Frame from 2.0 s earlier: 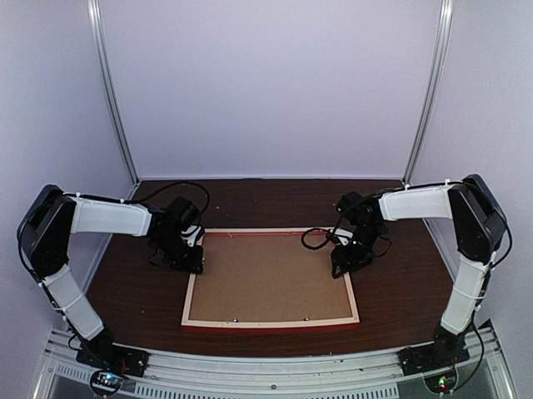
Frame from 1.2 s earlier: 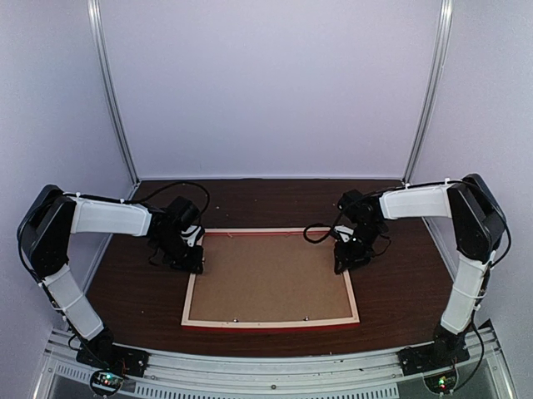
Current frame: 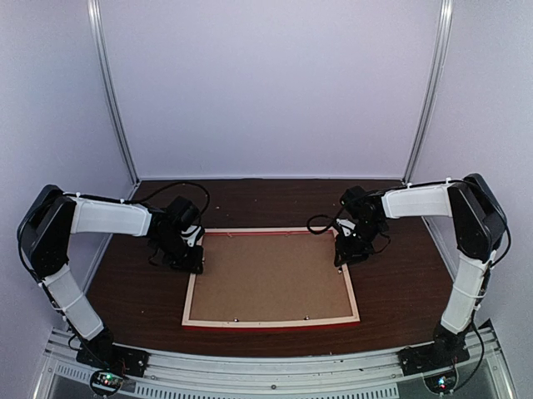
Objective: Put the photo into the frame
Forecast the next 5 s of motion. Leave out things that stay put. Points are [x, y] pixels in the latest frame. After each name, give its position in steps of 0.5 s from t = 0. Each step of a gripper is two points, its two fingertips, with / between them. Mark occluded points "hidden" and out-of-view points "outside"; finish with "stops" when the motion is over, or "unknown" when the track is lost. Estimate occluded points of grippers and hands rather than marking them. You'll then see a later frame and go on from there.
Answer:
robot's left gripper: [192, 270]/[202, 272] [192, 270]/[202, 272] [192, 270]/[202, 272] [192, 270]/[202, 272] [191, 271]/[202, 273] [186, 268]/[204, 271] [190, 252]/[209, 254] [192, 257]/[207, 259] [195, 256]/[203, 258] [193, 261]/[202, 262] [192, 263]/[204, 263]

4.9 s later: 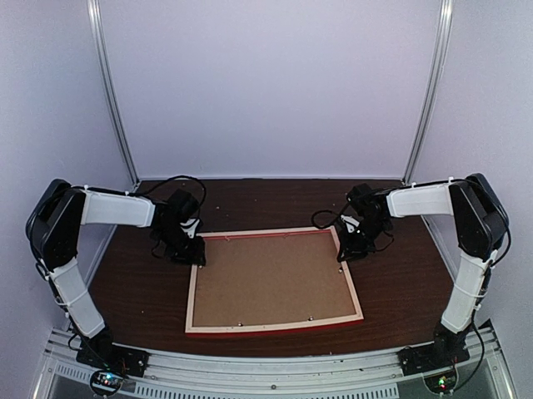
red picture frame with photo: [271, 274] [270, 275] [270, 276] [270, 276] [270, 276] [270, 276] [267, 271] [260, 261] stops
robot's left gripper: [191, 263]/[204, 263] [193, 263]/[201, 264] [190, 265]/[203, 266] [191, 267]/[202, 268] [193, 267]/[201, 267] [189, 264]/[204, 264] [192, 252]/[213, 253] [247, 274]/[261, 288] [267, 292]/[273, 309] [272, 303]/[273, 307] [273, 300]/[274, 305]
robot's right gripper: [339, 260]/[344, 261] [339, 260]/[344, 260] [339, 260]/[343, 260] [339, 260]/[343, 260] [339, 260]/[343, 260] [339, 260]/[343, 260] [338, 258]/[342, 259] [325, 243]/[332, 244] [336, 245]/[349, 247] [343, 262]/[356, 264] [336, 263]/[354, 269]

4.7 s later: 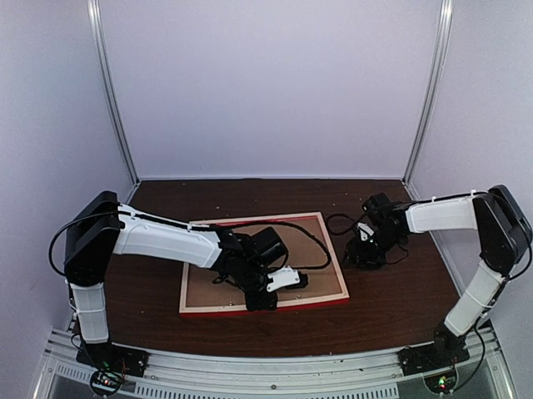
red picture frame with photo: [259, 259] [258, 256] [257, 253] [257, 248] [257, 243] [257, 241] [258, 240] [259, 239] [252, 184] [221, 189] [241, 213]
robot's left gripper: [272, 303]/[273, 307] [277, 294]/[278, 298] [273, 294]/[274, 299] [265, 279]/[273, 302] [263, 263]/[268, 294] [262, 259]/[264, 280] [262, 261]/[263, 269] [266, 248]/[267, 256] [258, 180]/[262, 189] [213, 150]/[219, 152] [219, 173]/[223, 169]
robot's right gripper: [342, 265]/[357, 268] [334, 268]/[351, 276] [329, 266]/[334, 272] [328, 260]/[333, 265] [329, 248]/[333, 253] [330, 247]/[334, 252] [329, 245]/[336, 255] [336, 231]/[352, 247] [371, 192]/[385, 211] [371, 196]/[385, 214] [370, 199]/[383, 218]

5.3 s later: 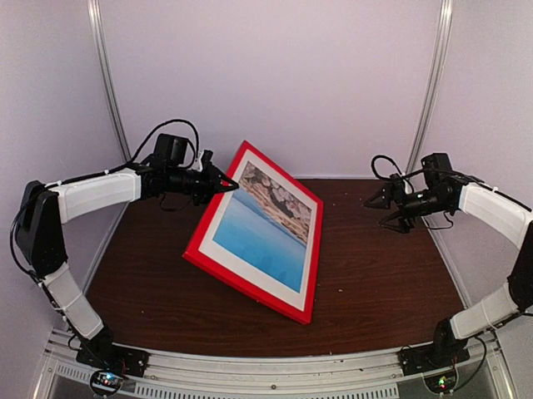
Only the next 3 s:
red picture frame with photo: [261, 230] [271, 238] [271, 247] [272, 254] stops
robot's left gripper: [234, 190]/[237, 186] [240, 207]/[245, 200] [233, 237]/[242, 226] [212, 243]/[227, 236] [191, 259]/[211, 259] [150, 218]/[179, 223] [136, 207]/[169, 213]
robot's right gripper: [364, 204]/[378, 223] [354, 217]/[372, 232] [341, 233]/[361, 244] [333, 223]/[354, 231] [319, 212]/[342, 218] [331, 208]/[360, 204] [364, 211]/[396, 203]

